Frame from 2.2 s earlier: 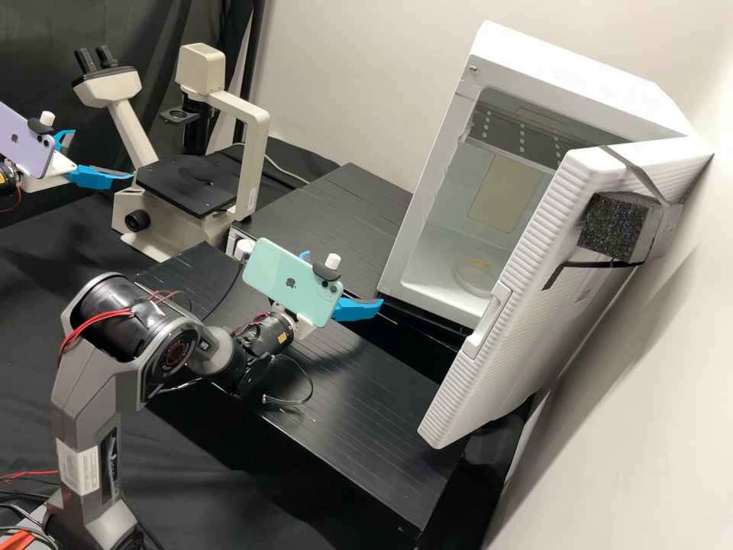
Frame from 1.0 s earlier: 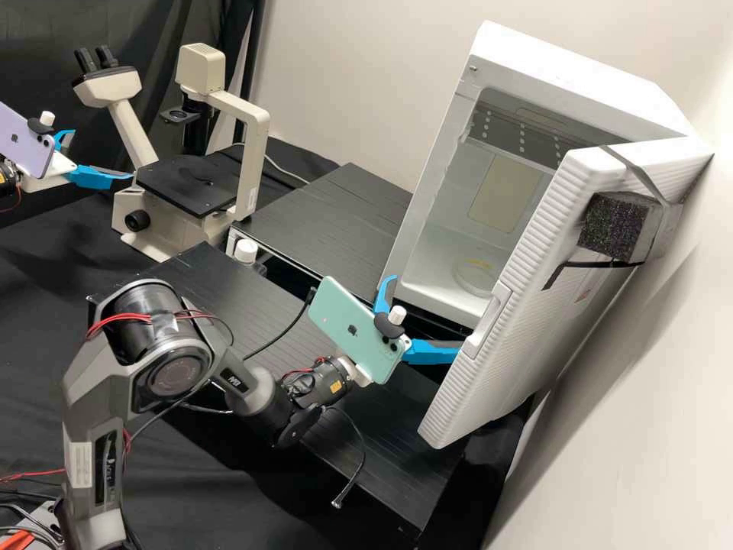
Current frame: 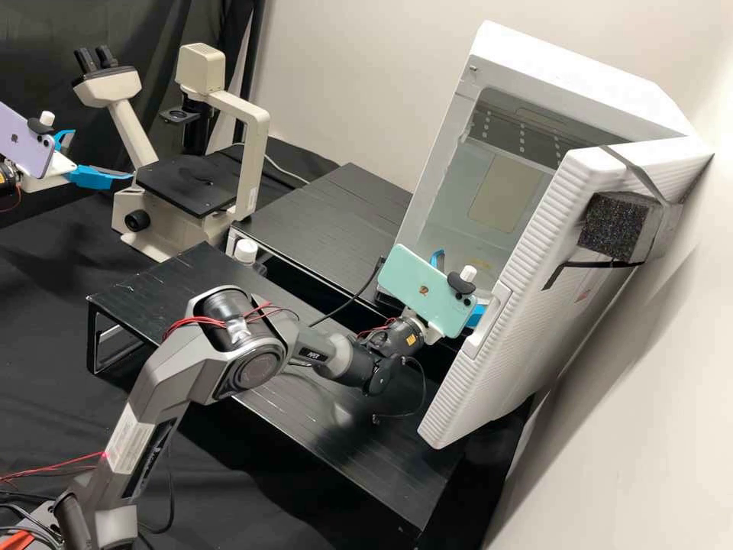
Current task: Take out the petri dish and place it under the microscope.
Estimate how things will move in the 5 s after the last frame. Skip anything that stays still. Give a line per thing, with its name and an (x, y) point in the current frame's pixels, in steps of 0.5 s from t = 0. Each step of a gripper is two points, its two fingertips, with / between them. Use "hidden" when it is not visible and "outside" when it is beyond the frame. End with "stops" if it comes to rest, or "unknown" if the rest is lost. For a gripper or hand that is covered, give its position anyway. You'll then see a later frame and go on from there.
robot's right gripper: (514, 311)/(441, 255) (508, 316)/(438, 263) (513, 308)/(439, 262) (508, 307)/(436, 261) (500, 298)/(450, 267) (501, 299)/(451, 269) (512, 312)/(440, 268) (514, 313)/(442, 270) (507, 303)/(457, 274) stops

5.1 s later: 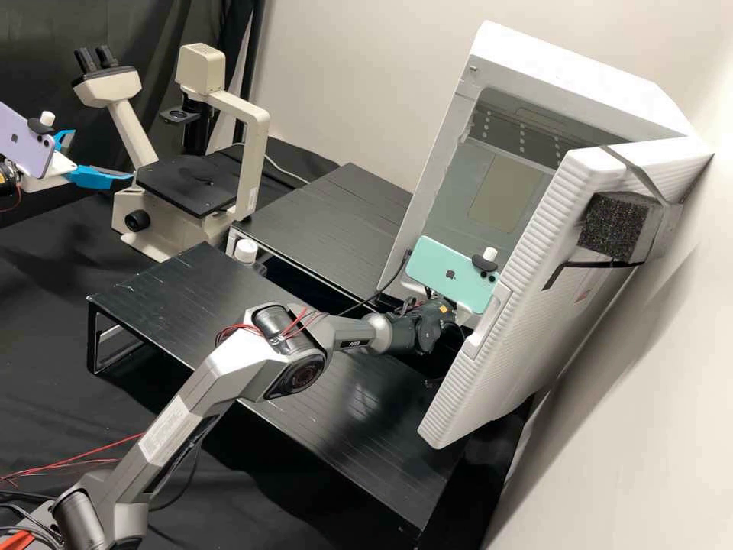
clear petri dish: hidden hidden (444, 287) (372, 279) (289, 239) (220, 202) hidden hidden hidden hidden hidden
robot's right gripper: (511, 303)/(462, 274) (504, 302)/(456, 271) (482, 310)/(432, 273) (406, 307)/(351, 272) (302, 234)/(236, 216) (245, 198)/(180, 186) (239, 198)/(180, 185) (225, 167)/(167, 162) (232, 171)/(177, 164) stops

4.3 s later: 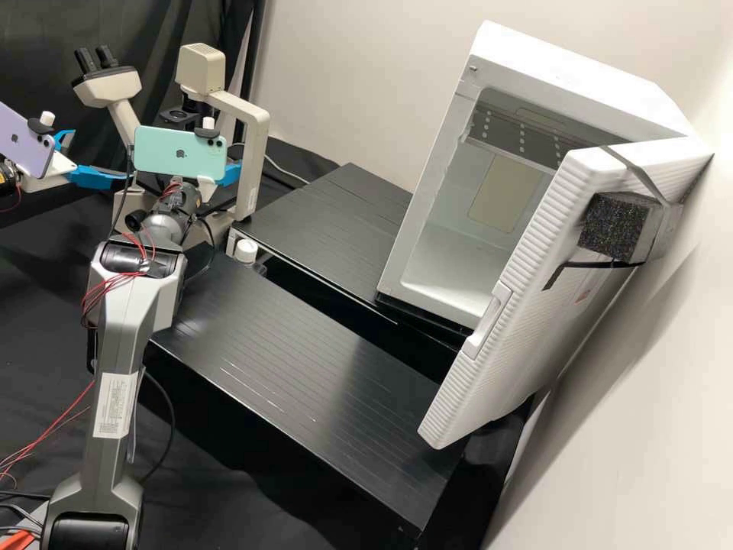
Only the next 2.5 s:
robot's right gripper: (239, 163)/(185, 152) (225, 169)/(171, 162) (229, 180)/(177, 171) (233, 183)/(157, 171) (234, 184)/(158, 173) (243, 191)/(164, 179)

